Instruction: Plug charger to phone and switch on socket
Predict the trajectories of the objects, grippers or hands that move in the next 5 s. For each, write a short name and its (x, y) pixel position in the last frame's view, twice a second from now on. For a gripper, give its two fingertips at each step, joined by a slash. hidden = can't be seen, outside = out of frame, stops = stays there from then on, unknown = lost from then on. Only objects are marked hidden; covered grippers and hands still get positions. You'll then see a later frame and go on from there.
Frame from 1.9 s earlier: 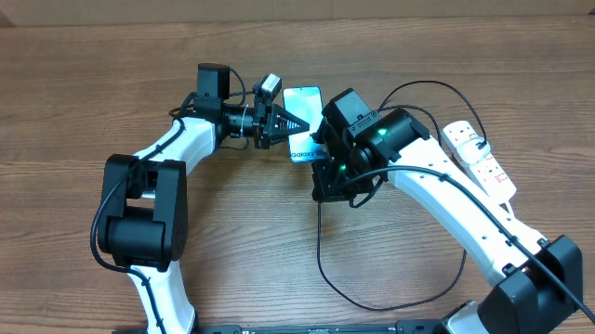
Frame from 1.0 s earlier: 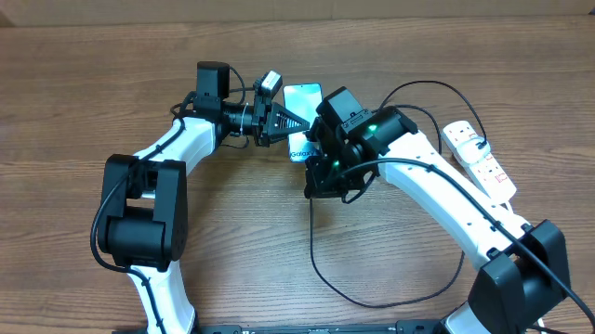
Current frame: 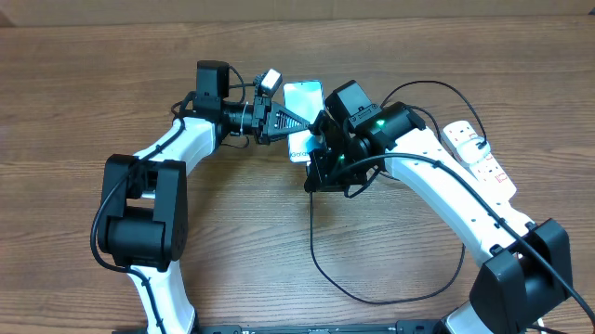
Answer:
black charger cable plug: (310, 168) (311, 169) (315, 165) (312, 163) stops
robot's right gripper: (309, 190)/(309, 190) (310, 191)/(310, 191) (314, 186)/(314, 186) (312, 185)/(312, 185) (310, 182)/(310, 182) (310, 182)/(310, 182) (310, 182)/(310, 182) (308, 182)/(308, 182) (313, 176)/(313, 176) (310, 170)/(311, 170) (310, 172)/(324, 171)

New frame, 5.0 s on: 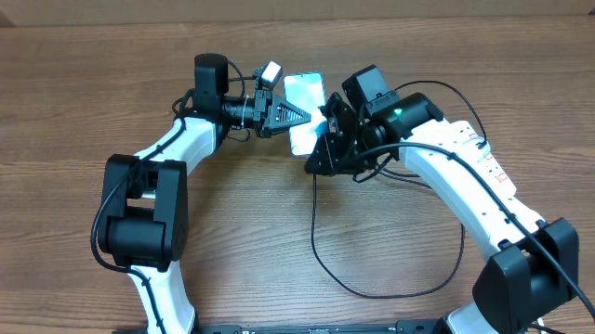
Galaxy smartphone: (307, 113) (307, 112) (306, 112) (307, 112) (307, 111) (305, 111) (300, 106) (299, 104) (299, 130) (301, 162) (297, 180)
black charger cable plug: (313, 159) (313, 158) (313, 158) (314, 157) (314, 157) (313, 156) (309, 152) (307, 150) (305, 174) (302, 205) (297, 221)
robot's left gripper: (310, 118)/(310, 117) (310, 116)/(310, 116) (310, 116)/(310, 116) (310, 115)/(310, 115) (310, 115)/(310, 115) (310, 115)/(310, 115) (305, 112)/(305, 112) (304, 110)/(304, 110) (318, 117)/(318, 117) (324, 184)/(325, 184) (301, 187)/(301, 187)
robot's right gripper: (310, 172)/(324, 171) (324, 173)/(351, 170) (313, 166)/(330, 164) (316, 171)/(327, 170) (313, 174)/(322, 173) (314, 173)/(314, 173) (310, 167)/(310, 167) (307, 164)/(308, 164) (297, 171)/(322, 166) (352, 171)/(408, 160) (351, 166)/(408, 157)

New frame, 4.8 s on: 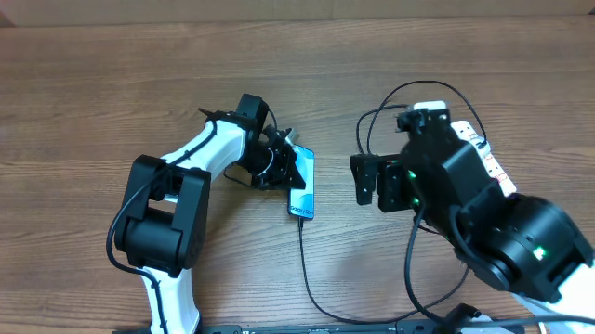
Galaxy smartphone: (301, 182) (291, 177) (284, 178) (280, 184) (278, 186) (276, 186) (276, 181) (278, 175) stops
black charger cable plug: (300, 223) (291, 218) (285, 219) (282, 224) (280, 225) (279, 225) (278, 221) (279, 214) stops
robot's left gripper: (302, 187)/(303, 187) (293, 184)/(293, 184) (282, 172)/(283, 172) (280, 187)/(284, 186) (276, 190)/(286, 186) (268, 196)/(283, 190) (262, 190)/(283, 181) (259, 176)/(282, 170) (225, 162)/(264, 154) (141, 155)/(202, 145) (108, 194)/(175, 183)
robot's right gripper: (356, 168)/(413, 158) (349, 166)/(406, 157) (350, 167)/(407, 158) (350, 167)/(406, 158) (342, 162)/(397, 153) (335, 154)/(390, 146) (335, 153)/(390, 146) (336, 152)/(391, 149) (379, 161)/(401, 164) (498, 142)/(498, 142) (494, 142)/(494, 142)

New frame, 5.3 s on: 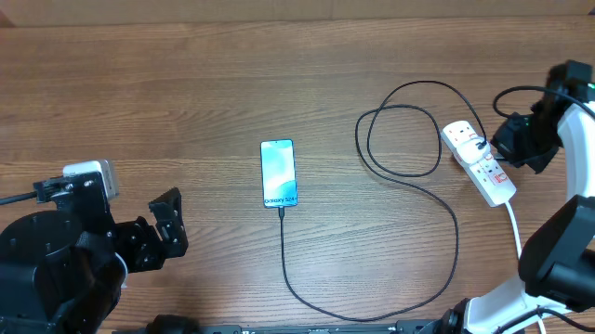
robot's left gripper: (110, 205)/(177, 194) (72, 254)/(143, 238) (59, 306)/(133, 294) outside/(149, 321) outside/(149, 322) outside/(149, 322) outside/(150, 322) outside/(148, 330) outside outside outside
robot's right gripper: (497, 157)/(497, 157) (495, 153)/(495, 153) (491, 157)/(491, 157) (490, 157)/(490, 157) (490, 155)/(490, 155) (486, 159)/(486, 159) (509, 142)/(509, 142) (510, 150)/(510, 150) outside outside (562, 73)/(570, 72)

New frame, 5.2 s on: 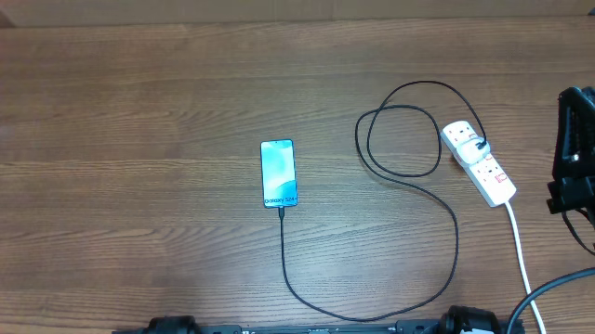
robot's left gripper: outside (85, 283)/(156, 275) (143, 192)/(200, 195) (161, 192)/(211, 194) stops
robot's right gripper: (563, 95)/(572, 94) (562, 99)/(573, 97) (571, 113)/(586, 110) (581, 107)/outside outside outside outside outside outside (459, 184)/(517, 177) (428, 190)/(474, 189)

